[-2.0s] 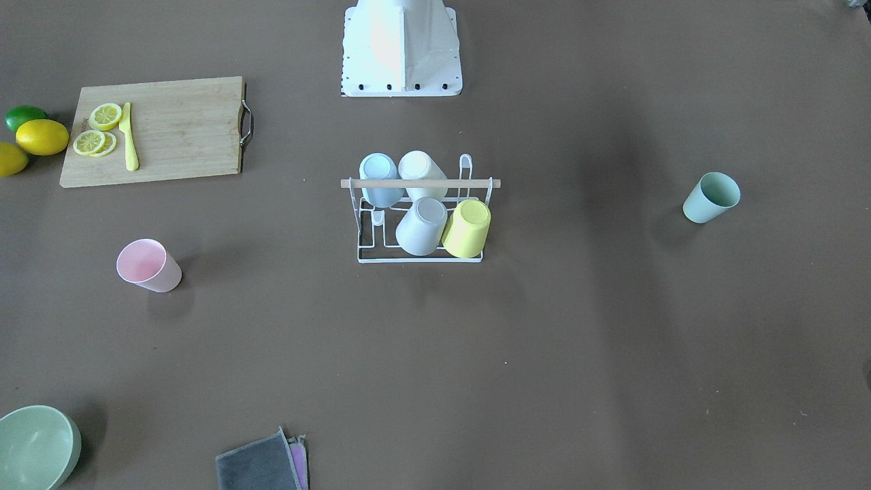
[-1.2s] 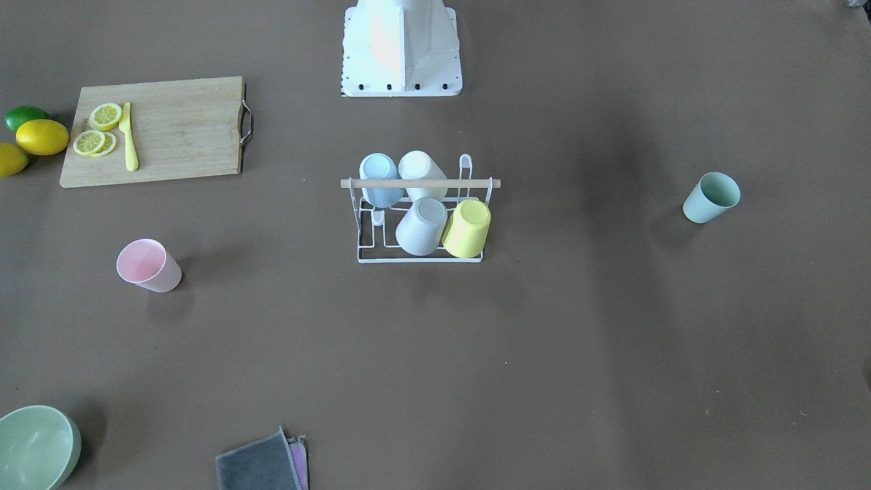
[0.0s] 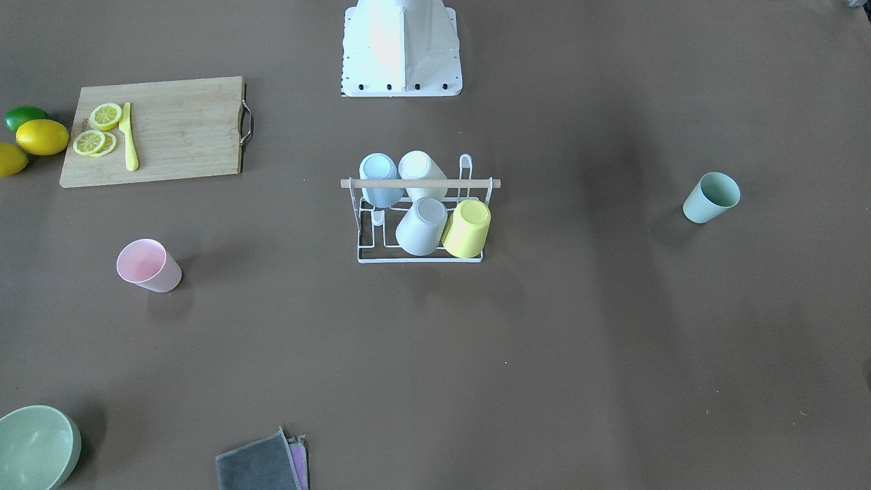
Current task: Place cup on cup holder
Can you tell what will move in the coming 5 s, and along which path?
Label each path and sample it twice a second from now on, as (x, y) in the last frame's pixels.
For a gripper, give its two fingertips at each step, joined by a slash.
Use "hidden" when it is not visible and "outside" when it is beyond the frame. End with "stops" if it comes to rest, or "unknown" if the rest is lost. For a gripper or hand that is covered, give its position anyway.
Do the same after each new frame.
robot's left gripper: outside outside outside outside outside outside/(848, 229) (851, 266)/(793, 260) (817, 281)/(760, 274) (788, 275)/(734, 264) (786, 263)/(735, 247) (774, 257)/(724, 240)
robot's right gripper: outside outside outside outside (27, 207)/outside (91, 218)/(20, 242) (137, 238)/(71, 268) (176, 251)/(121, 288) (196, 247)/(155, 289) (206, 240)/(175, 285) (202, 238)/(180, 285)

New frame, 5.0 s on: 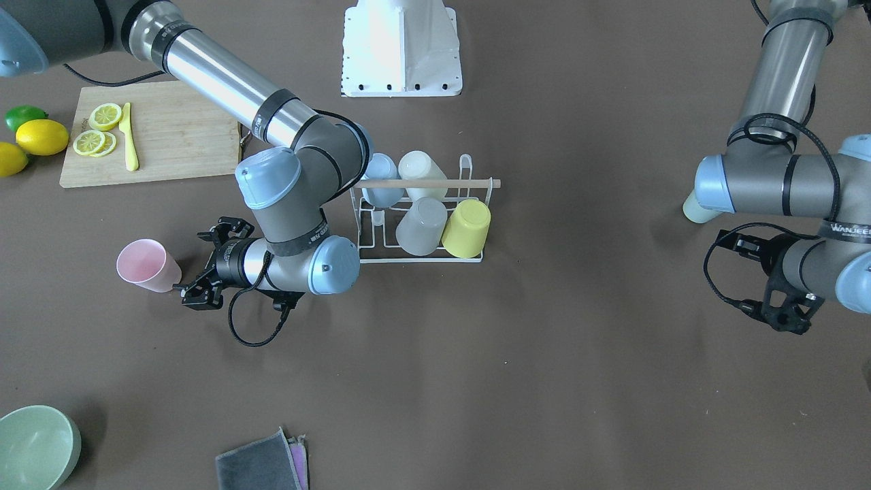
robot's left gripper: (773, 256)/(724, 240) (749, 245)/(703, 229) (733, 234)/(689, 218) (731, 228)/(688, 212) (729, 227)/(686, 210) (721, 224)/(679, 207) (719, 222)/(678, 205) (719, 220)/(678, 202) (720, 216)/(679, 198) stops
robot's right gripper: (202, 238)/(180, 285) (198, 239)/(180, 286) (194, 242)/(177, 289) (181, 251)/(161, 300) (165, 251)/(144, 300) (173, 247)/(151, 296) (177, 244)/(155, 292) stops

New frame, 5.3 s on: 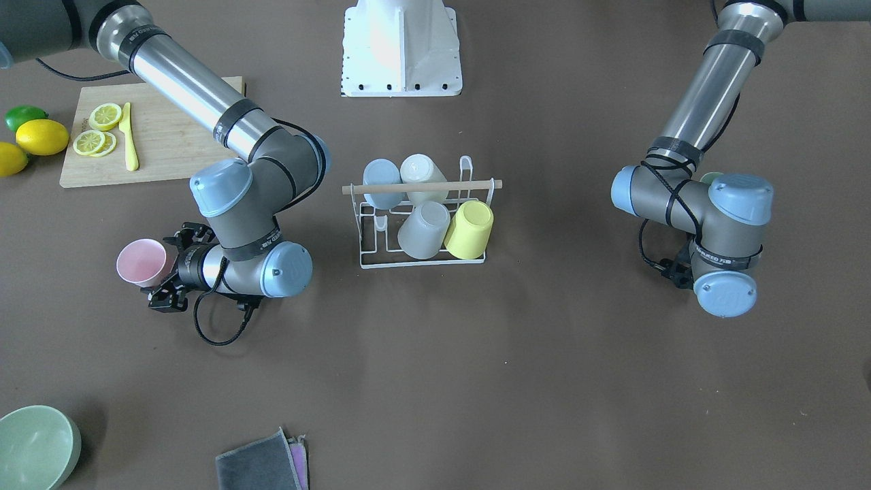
pink cup: (148, 264) (145, 263) (141, 263) (137, 262) (133, 261) (130, 260) (128, 259) (126, 258) (125, 256) (94, 252) (58, 248)
mint green cup: (712, 197) (712, 197) (712, 197) hidden hidden hidden hidden hidden (789, 208) (733, 196) (668, 182)
robot's left gripper: (721, 211)/(681, 193) (721, 211)/(681, 193) (721, 210)/(682, 192) (717, 204)/(687, 191) (729, 195)/(698, 181) (761, 191)/(727, 176) (792, 189)/(754, 172) (811, 209)/(772, 191) (810, 226)/(770, 206) (773, 236)/(734, 212) (706, 232)/(670, 204)
robot's right gripper: (168, 243)/(148, 289) (161, 243)/(142, 289) (155, 242)/(135, 288) (150, 242)/(130, 288) (146, 240)/(126, 286) (143, 239)/(123, 285) (141, 239)/(121, 284) (140, 240)/(121, 282) (138, 245)/(122, 280) (114, 244)/(95, 281) (69, 219)/(43, 256)

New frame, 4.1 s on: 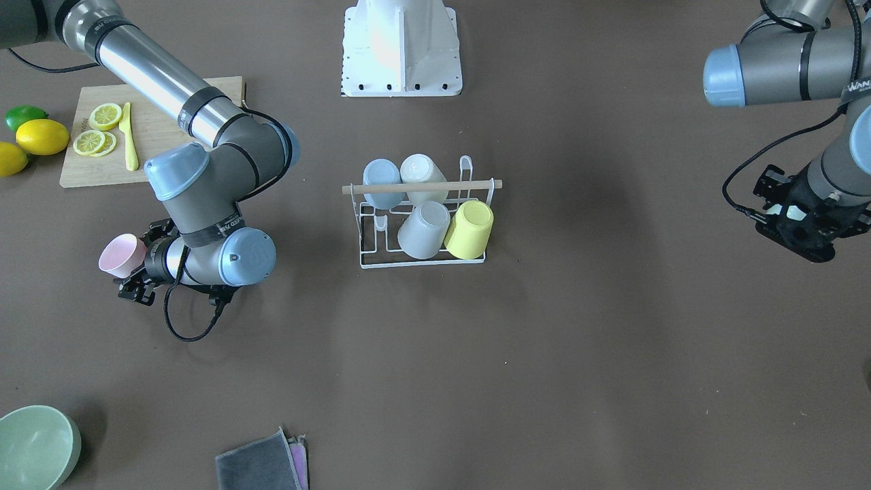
pink cup: (125, 256) (89, 252) (53, 248) (35, 245) (64, 246) (92, 247) (109, 250) (115, 254) (115, 252) (140, 242) (200, 236)
mint green cup: (789, 208) (725, 194) (660, 180) (607, 159) (581, 122) (554, 86) (507, 69) (481, 51) (482, 44) (483, 57) (474, 78)
robot's left gripper: (809, 227)/(768, 206) (765, 237)/(726, 213) (692, 228)/(657, 200) (600, 188)/(573, 154) (563, 147)/(540, 108) (554, 114)/(532, 75) (498, 98)/(475, 63) (473, 66)/(448, 35) (487, 60)/(461, 35) (490, 65)/(461, 42) (480, 90)/(449, 68)
robot's right gripper: (137, 245)/(121, 280) (107, 243)/(87, 280) (64, 215)/(38, 253) (52, 220)/(29, 258) (83, 219)/(71, 260) (103, 238)/(98, 279) (120, 242)/(115, 282) (139, 239)/(132, 281) (137, 246)/(126, 289) (159, 230)/(142, 274) (234, 228)/(213, 270)

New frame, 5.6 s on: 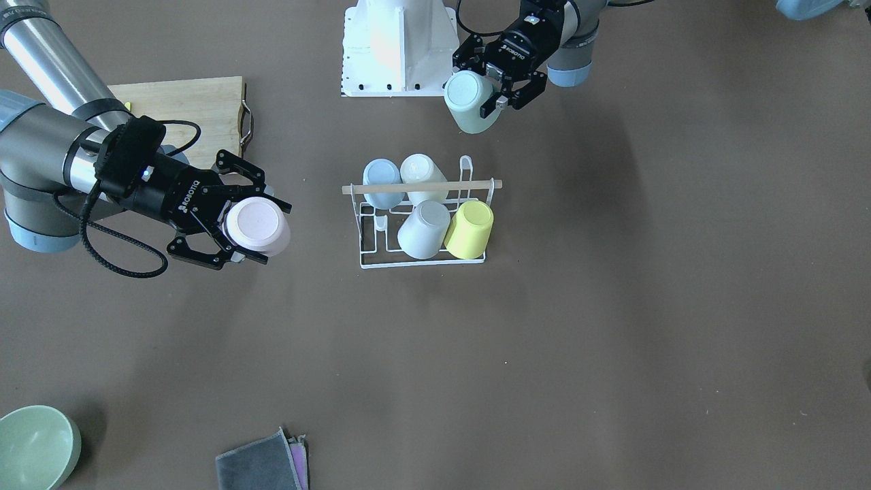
pink cup: (257, 227) (300, 216) (342, 204) (367, 203) (378, 211) (381, 215) (371, 212) (364, 205) (369, 204) (379, 206) (385, 208)
mint green cup: (471, 102) (466, 112) (462, 122) (461, 132) (463, 142) (465, 150) (466, 154) (467, 160) (467, 165) (467, 170) (467, 173)
robot's left gripper: (479, 113)/(447, 93) (469, 131)/(438, 111) (468, 137)/(436, 117) (468, 145)/(436, 126) (470, 156)/(438, 137) (472, 163)/(441, 145) (472, 167)/(441, 148) (473, 168)/(442, 150) (484, 164)/(441, 138) (484, 157)/(440, 130) (481, 134)/(434, 103)
robot's right gripper: (292, 215)/(271, 261) (323, 199)/(302, 248) (375, 191)/(354, 232) (402, 206)/(383, 240) (412, 212)/(395, 245) (409, 213)/(393, 246) (396, 200)/(387, 234) (386, 190)/(384, 227) (394, 192)/(392, 230) (408, 193)/(404, 231) (408, 200)/(404, 237)

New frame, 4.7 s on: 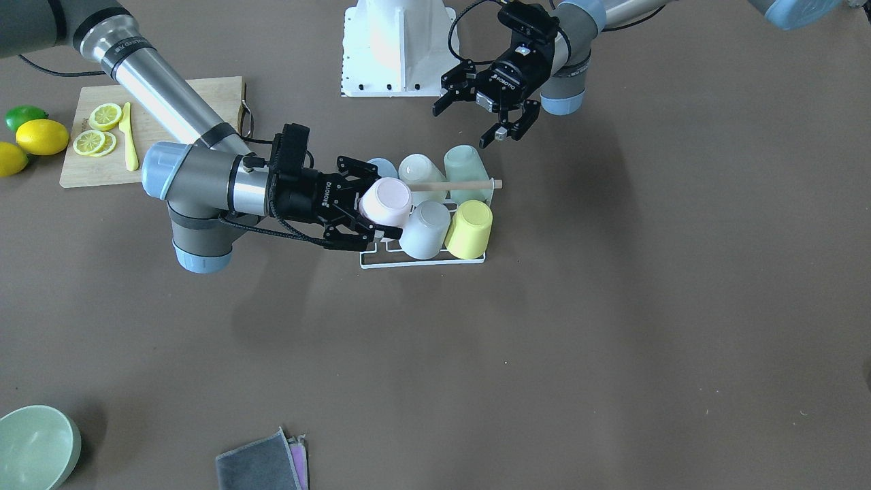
pink cup: (384, 207) (387, 209) (389, 211) (389, 211) (388, 212) (388, 212) (388, 213) (387, 216) (385, 224) (382, 233) (381, 233)
robot's left gripper: (479, 145)/(434, 115) (500, 140)/(447, 106) (607, 215)/(530, 190) (703, 274)/(618, 259) (766, 297)/(682, 284) (786, 295)/(716, 280) (828, 265)/(765, 250) outside/(832, 232) outside outside outside
robot's right gripper: (408, 196)/(405, 233) (408, 202)/(404, 239) (413, 200)/(409, 236) (411, 201)/(408, 237) (410, 201)/(407, 237) (410, 201)/(407, 237) (410, 203)/(406, 239) (412, 201)/(407, 239) (408, 194)/(402, 244) (403, 197)/(396, 248) (387, 216)/(376, 271)

